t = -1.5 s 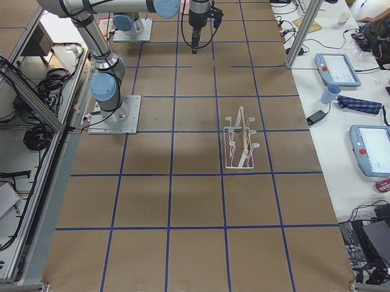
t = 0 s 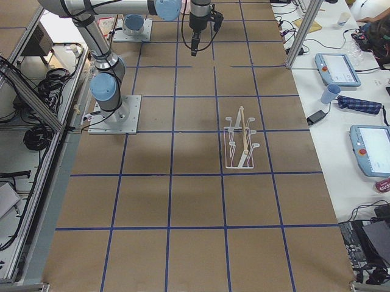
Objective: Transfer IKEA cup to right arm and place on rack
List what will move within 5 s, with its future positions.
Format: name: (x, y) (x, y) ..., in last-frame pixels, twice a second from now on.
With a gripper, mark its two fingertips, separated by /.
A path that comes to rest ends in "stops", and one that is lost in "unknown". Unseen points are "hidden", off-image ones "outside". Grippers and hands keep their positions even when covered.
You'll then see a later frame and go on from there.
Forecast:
robot's right gripper: (196, 43)/(194, 55) (198, 42)/(195, 55) (204, 27)/(202, 43) outside/(208, 14) outside/(210, 7) outside/(206, 3) outside stops

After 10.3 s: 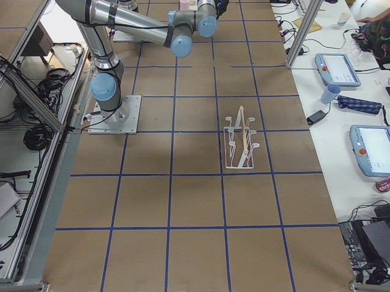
yellow cup: hidden hidden hidden (216, 35) (215, 50) (214, 72) (219, 88) (225, 104) (231, 111) (231, 115) (231, 118)
robot's right gripper: outside outside outside/(213, 2) (218, 18)/(213, 30) (214, 46)/(210, 58) (212, 64)/(212, 73) (214, 84)/(216, 93) (223, 96)/(226, 105) (228, 103)/(232, 113) (229, 105)/(232, 115) (230, 109)/(233, 119)

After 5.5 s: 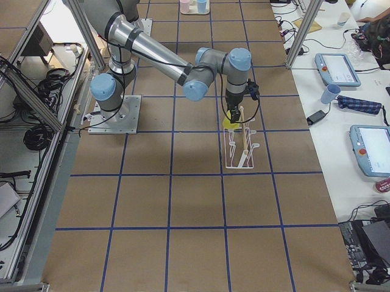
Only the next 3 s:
robot's right gripper: (230, 113)/(233, 123) (229, 114)/(232, 124) (228, 111)/(233, 125) (223, 96)/(227, 110) (206, 57)/(207, 72) (197, 40)/(198, 53) (195, 38)/(195, 51)

